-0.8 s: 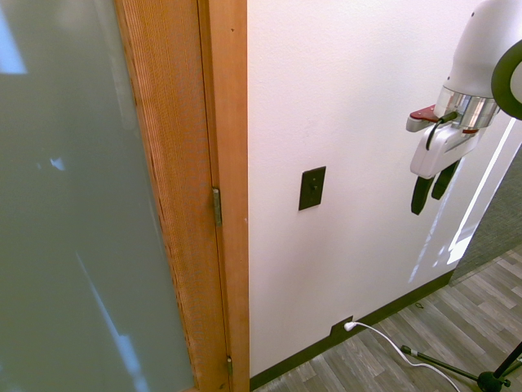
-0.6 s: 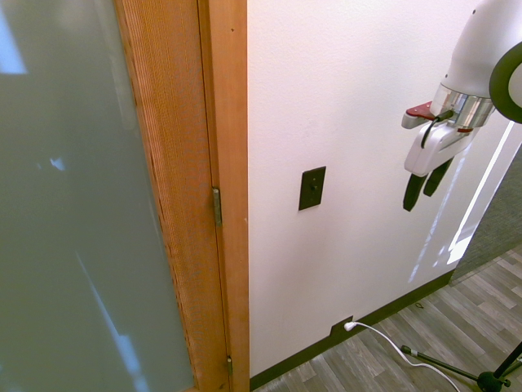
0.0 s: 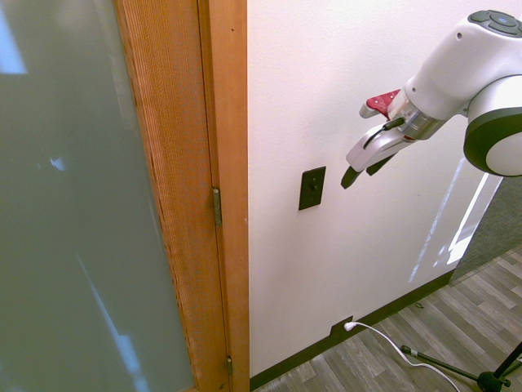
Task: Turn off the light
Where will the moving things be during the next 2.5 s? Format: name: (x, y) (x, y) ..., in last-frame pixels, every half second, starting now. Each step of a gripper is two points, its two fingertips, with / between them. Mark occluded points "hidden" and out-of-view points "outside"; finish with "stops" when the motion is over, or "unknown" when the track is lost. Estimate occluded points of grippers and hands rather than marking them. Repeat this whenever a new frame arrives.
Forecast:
robot gripper: (343, 188)/(369, 174) (316, 192)/(344, 179) (309, 190)/(333, 179) (310, 188)/(322, 181) (311, 186)/(316, 183) (311, 194)/(315, 191)

